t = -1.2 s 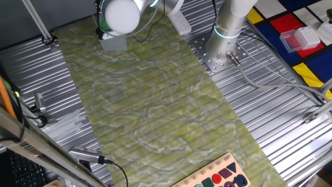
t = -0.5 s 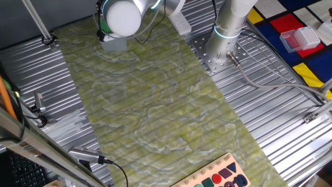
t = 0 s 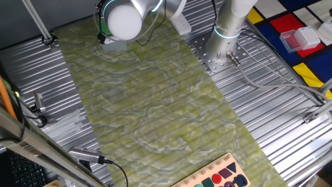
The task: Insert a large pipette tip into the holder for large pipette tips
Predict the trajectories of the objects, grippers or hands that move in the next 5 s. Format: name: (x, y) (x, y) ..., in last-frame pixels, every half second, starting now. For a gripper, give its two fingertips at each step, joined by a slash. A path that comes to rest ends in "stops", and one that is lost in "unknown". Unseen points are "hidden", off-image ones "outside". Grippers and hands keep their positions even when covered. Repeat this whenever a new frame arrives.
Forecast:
gripper: (110, 4)/(108, 4) (110, 4)/(108, 5) (110, 5)/(108, 6) (110, 6)/(108, 6) (110, 6)/(108, 6) (111, 7)/(108, 7) (112, 7)/(107, 8) (111, 6)/(105, 6) (111, 11)/(111, 11) (113, 20)/(113, 20) (111, 30)/(111, 30)

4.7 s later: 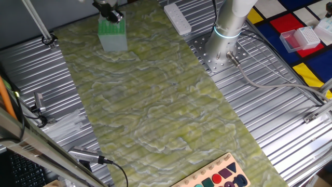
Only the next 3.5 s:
gripper: (112, 23)/(112, 23) (111, 32)/(111, 32) (111, 42)/(111, 42) (109, 44)/(109, 44) (109, 44)/(109, 44) (109, 45)/(109, 45) (106, 56)/(106, 56) (111, 63)/(111, 63)

